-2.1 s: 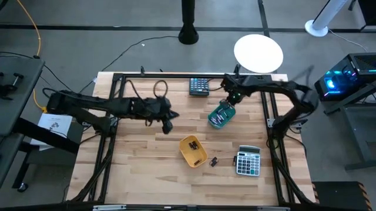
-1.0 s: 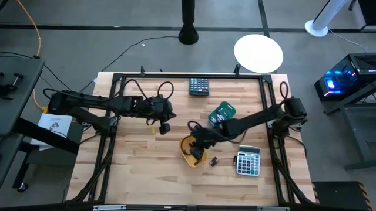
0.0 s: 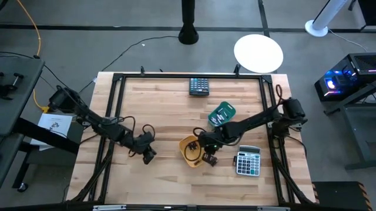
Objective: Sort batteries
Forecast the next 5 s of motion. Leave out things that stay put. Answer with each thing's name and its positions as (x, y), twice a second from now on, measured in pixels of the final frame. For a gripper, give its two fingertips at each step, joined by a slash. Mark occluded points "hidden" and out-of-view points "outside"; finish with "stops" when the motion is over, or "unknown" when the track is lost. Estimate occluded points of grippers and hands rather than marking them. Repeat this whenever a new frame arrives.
yellow plastic tray: (193, 151) (185, 150) (177, 149) (173, 148) stops
robot's left gripper: (156, 154)/(156, 154) (154, 157)/(154, 157) (154, 153)/(154, 153) (155, 153)/(155, 153) (157, 150)/(157, 150) (157, 150)/(157, 150) (158, 146)/(158, 146) stops
robot's right gripper: (205, 151)/(205, 151) (182, 139)/(182, 139) (190, 129)/(190, 129) (173, 115)/(175, 110) (179, 117)/(180, 112) (189, 125)/(189, 125) (176, 142)/(176, 141) (190, 147)/(190, 140) (215, 162)/(213, 155) (213, 162)/(210, 155) (212, 162)/(209, 155)

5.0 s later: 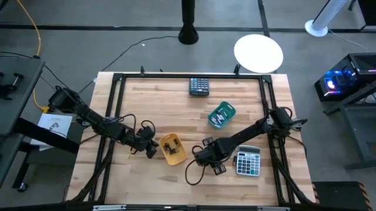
black and copper battery: hidden (215, 164) (215, 164) (215, 164) hidden hidden hidden (176, 151) stops
robot's right gripper: (212, 162)/(209, 155) (201, 143)/(201, 142) (179, 146)/(179, 141) (212, 157)/(210, 151) (218, 166)/(216, 160) (192, 143)/(192, 143) (176, 146)/(175, 139) (217, 155)/(217, 148) (233, 160)/(235, 154) (235, 159)/(237, 153) (235, 160)/(239, 155)

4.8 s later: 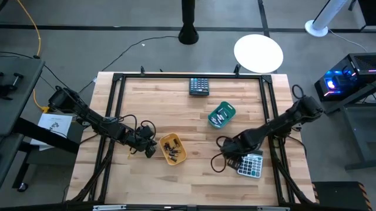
yellow plastic tray: (173, 148) (173, 148) (173, 148) (173, 148) (173, 148) (173, 148) (173, 148) (173, 148) (175, 148) (180, 149) (181, 152)
green plastic tray: (222, 115) (222, 115) (222, 115) (222, 115) (222, 115) (222, 115) (222, 115) (222, 115) (221, 115) (218, 119) (215, 130)
black and silver battery: (173, 155) (173, 155) (173, 155) (173, 155) (173, 155) (173, 155) (173, 155) (173, 155) (175, 154) (178, 154) (181, 158)
black and copper battery: (176, 151) (176, 151) (176, 151) (176, 151) (176, 151) (176, 151) (176, 151) (176, 151) (178, 151) (181, 152) (183, 155)
black and silver battery: hidden hidden hidden hidden hidden hidden hidden (171, 144) (174, 142) (178, 143) (178, 147)
robot's left gripper: (157, 144)/(157, 144) (157, 143)/(157, 143) (157, 144)/(157, 144) (157, 144)/(157, 144) (155, 148)/(155, 148) (151, 155)/(151, 155) (154, 154)/(154, 154) (160, 151)/(160, 151) (164, 151)/(164, 151) (170, 135)/(170, 135) (166, 152)/(166, 152)
robot's right gripper: (235, 159)/(239, 153) (231, 161)/(237, 157) (230, 163)/(236, 160) (229, 163)/(234, 160) (207, 150)/(207, 149) (179, 141)/(179, 140) (172, 139)/(173, 135) (190, 129)/(191, 123) (219, 121)/(220, 121) (209, 123)/(209, 123) (209, 145)/(209, 145)

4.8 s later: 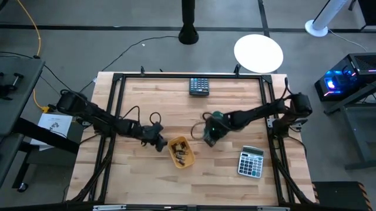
green plastic tray: (215, 125) (214, 137) (213, 142) (210, 143) (207, 145) stops
black and silver battery: (178, 147) (178, 147) (181, 147) (185, 145) stops
robot's left gripper: (169, 144)/(169, 144) (164, 155)/(164, 155) (169, 147)/(169, 147) (180, 138)/(180, 138) (173, 131)/(173, 131) (156, 125)/(156, 125) (151, 128)/(151, 128) stops
robot's right gripper: (210, 136)/(210, 136) (210, 154)/(210, 154) (208, 154)/(208, 154) (204, 157)/(204, 157) (204, 155)/(204, 155) (215, 126)/(215, 126) (228, 120)/(228, 120) (226, 127)/(226, 127) (226, 124)/(226, 124) (228, 127)/(228, 127) (231, 126)/(231, 126)

